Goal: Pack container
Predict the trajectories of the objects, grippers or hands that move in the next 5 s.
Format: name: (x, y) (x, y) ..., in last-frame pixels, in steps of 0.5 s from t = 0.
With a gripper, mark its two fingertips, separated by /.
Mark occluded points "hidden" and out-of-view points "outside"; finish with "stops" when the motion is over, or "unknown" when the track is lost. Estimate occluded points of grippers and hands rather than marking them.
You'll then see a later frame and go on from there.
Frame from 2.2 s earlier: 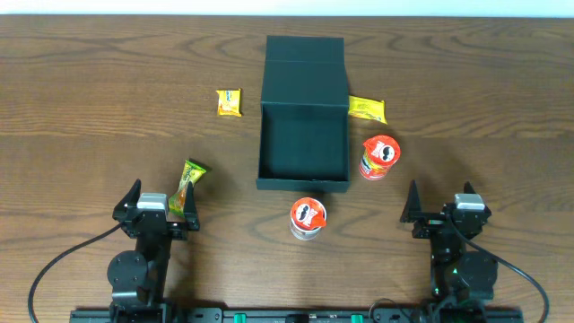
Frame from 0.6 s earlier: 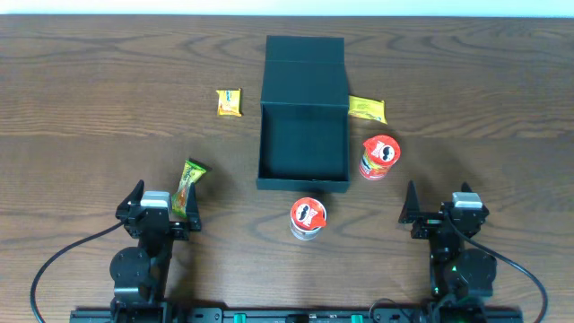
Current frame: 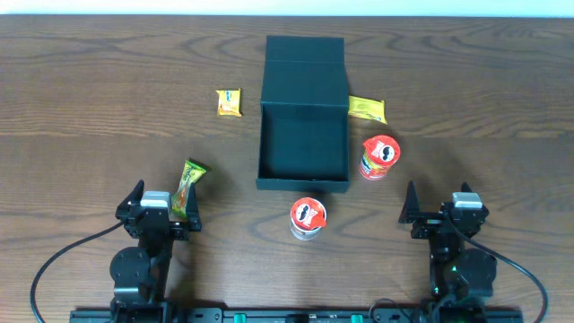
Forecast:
red Pringles can: (379, 157) (379, 157) (379, 157) (379, 157) (379, 157) (379, 157) (379, 157) (379, 158) (369, 139) (351, 111) (337, 114)
left gripper: (142, 180)/(192, 183) (127, 175)/(183, 178) (113, 170)/(175, 172) (60, 66)/(146, 90) (197, 89)/(197, 123) (194, 95)/(194, 127) stops
right gripper: (411, 181)/(465, 183) (426, 172)/(484, 173) (440, 162)/(503, 163) (451, 114)/(525, 127) (393, 117)/(460, 132) (352, 146)/(410, 155) (357, 148)/(409, 156) (361, 151)/(405, 157) (359, 132)/(396, 138) (351, 103)/(383, 112) (341, 104)/(364, 120)

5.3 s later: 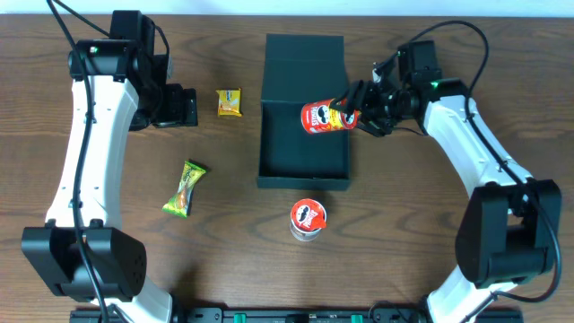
red Pringles can: (329, 116) (317, 110) (307, 119) (288, 120) (288, 120) (288, 120) (290, 120) (299, 119) (314, 127) stops
right gripper: (335, 104)/(353, 124) (324, 96)/(342, 120) (319, 96)/(337, 119) (318, 95)/(322, 99) (294, 106)/(298, 109) (302, 105)/(306, 108) (307, 106)/(311, 109) (317, 110)/(320, 114) (336, 123)/(341, 127) (342, 143)/(352, 146) (316, 213)/(339, 216)

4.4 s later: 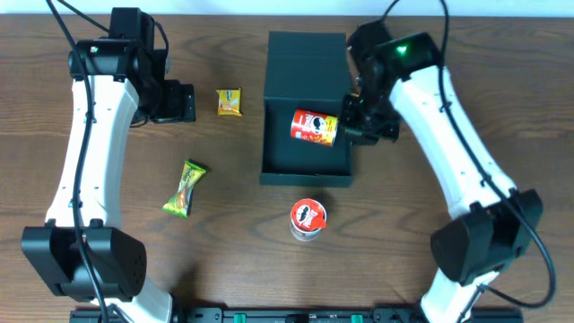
brown Pringles can with red lid: (308, 219) (308, 219) (308, 219) (309, 218) (309, 203) (308, 179) (306, 156) (308, 159) (291, 163) (279, 164) (277, 165)
right gripper: (345, 134)/(354, 136) (320, 204)/(341, 207) (306, 227)/(333, 231) (299, 221)/(328, 225) (300, 196)/(328, 205) (306, 160)/(330, 175) (310, 128)/(333, 149) (317, 135)/(337, 164) (325, 131)/(341, 156) (308, 140)/(323, 155) (297, 153)/(305, 161)

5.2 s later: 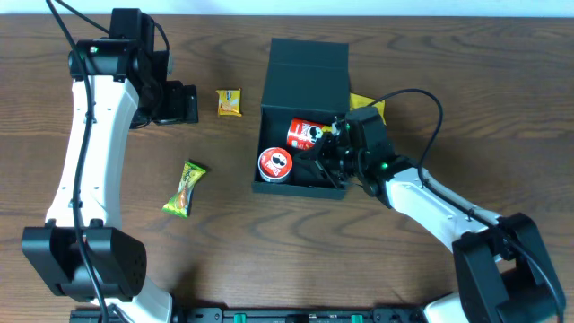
brown Pringles can with red lid: (275, 165) (275, 165) (276, 165) (290, 165) (300, 165) (302, 166) (302, 166) (302, 166) (304, 167) (310, 168) (312, 169)
right gripper: (295, 157)/(300, 161) (291, 157)/(295, 161) (288, 163)/(292, 167) (300, 163)/(305, 168) (327, 158)/(332, 164) (324, 154)/(330, 159) (298, 150)/(304, 154) (279, 153)/(285, 156) (275, 158)/(282, 161) (277, 153)/(284, 156) (279, 155)/(286, 158)

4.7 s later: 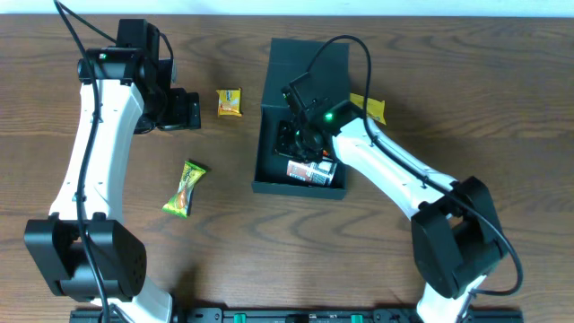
red Pringles can: (317, 140) hidden hidden hidden hidden (319, 138) (319, 138) (326, 138) stops
brown Pringles can with red lid: (312, 169) (312, 169) (315, 169) (318, 170) (321, 171) (321, 171) (321, 171) (326, 171) (329, 170) stops
left gripper: (194, 95)/(195, 127) (194, 95)/(195, 127) (194, 95)/(195, 127) (194, 95)/(195, 127) (194, 95)/(195, 127) (194, 95)/(195, 127) (194, 95)/(195, 127) (194, 95)/(195, 127) (194, 84)/(196, 116) (192, 72)/(196, 105) (191, 73)/(196, 105)
right gripper: (277, 151)/(284, 154) (280, 158)/(287, 161) (278, 163)/(285, 166) (275, 168)/(283, 170) (279, 163)/(287, 166) (269, 143)/(277, 145) (268, 139)/(276, 142) (278, 140)/(286, 143) (292, 96)/(301, 99) (341, 62)/(373, 88) (363, 67)/(397, 109)

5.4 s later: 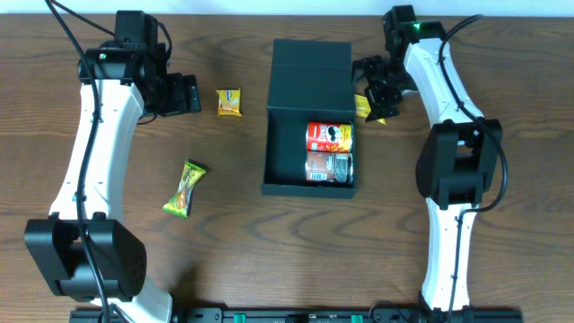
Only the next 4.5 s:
right gripper: (354, 76)/(370, 119) (362, 83)/(375, 118) (360, 88)/(372, 118) (361, 94)/(370, 114) (364, 97)/(373, 109) (366, 101)/(377, 109) (369, 97)/(385, 103) (367, 88)/(398, 99) (360, 96)/(401, 113) (359, 105)/(395, 122)

